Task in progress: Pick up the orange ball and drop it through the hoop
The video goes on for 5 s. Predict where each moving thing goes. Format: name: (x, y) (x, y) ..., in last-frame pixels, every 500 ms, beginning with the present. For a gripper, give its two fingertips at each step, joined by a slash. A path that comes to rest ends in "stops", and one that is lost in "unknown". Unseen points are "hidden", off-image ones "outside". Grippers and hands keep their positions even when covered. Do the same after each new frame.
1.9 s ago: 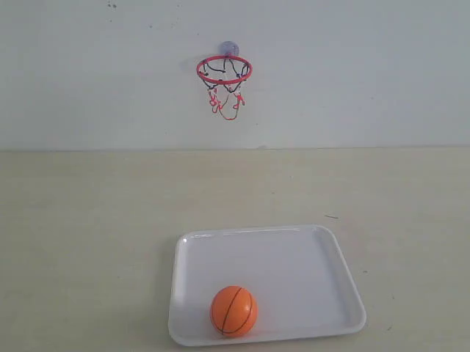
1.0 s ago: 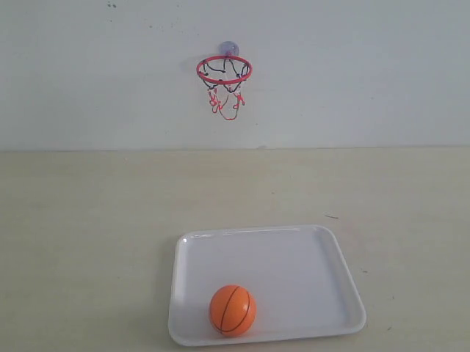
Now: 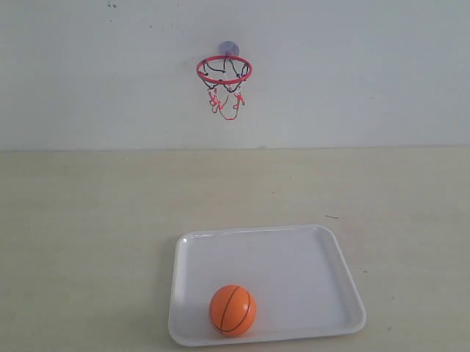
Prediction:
orange mini basketball: (233, 310) (233, 310) (233, 310) (233, 310) (233, 310) (233, 310) (233, 310) (233, 310) (232, 311) (247, 288) (283, 231)
robot's right gripper: outside outside outside (320, 221)/(320, 221) (233, 261)/(267, 230) (228, 303)/(265, 273) (211, 310)/(266, 282) (202, 312)/(257, 288) (203, 321)/(258, 296) (214, 315)/(249, 301) (211, 275)/(242, 253)

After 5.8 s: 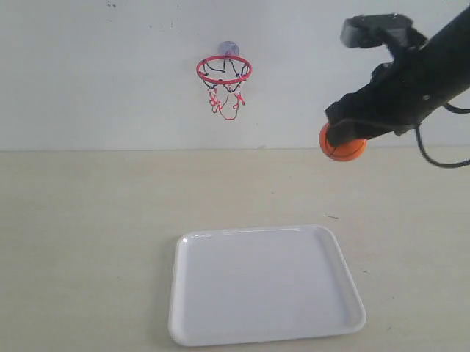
orange mini basketball: (342, 139) (303, 98) (263, 40) (248, 38) (243, 40) (234, 45) (231, 44) (211, 80) (187, 122) hidden hidden
robot's right gripper: (328, 137)/(359, 131) (298, 95)/(314, 105) (255, 42)/(275, 41) (248, 63)/(269, 62) (239, 30)/(258, 33) (223, 45)/(242, 48) (226, 42)/(246, 47) (233, 38)/(249, 45) (245, 41)/(245, 41) (288, 46)/(288, 46) (360, 24)/(360, 24)

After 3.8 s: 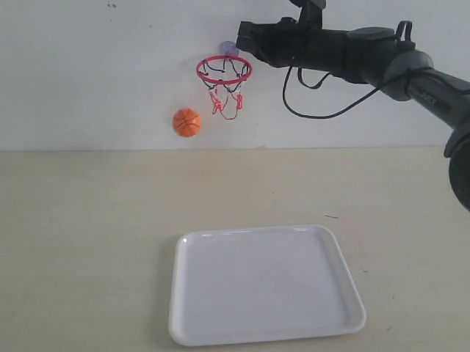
robot's right gripper: (240, 41)/(240, 41) (269, 42)/(269, 42) (337, 63)/(337, 63) (385, 57)/(386, 57) (392, 225)/(392, 225) (399, 205)/(400, 205) outside outside outside outside outside

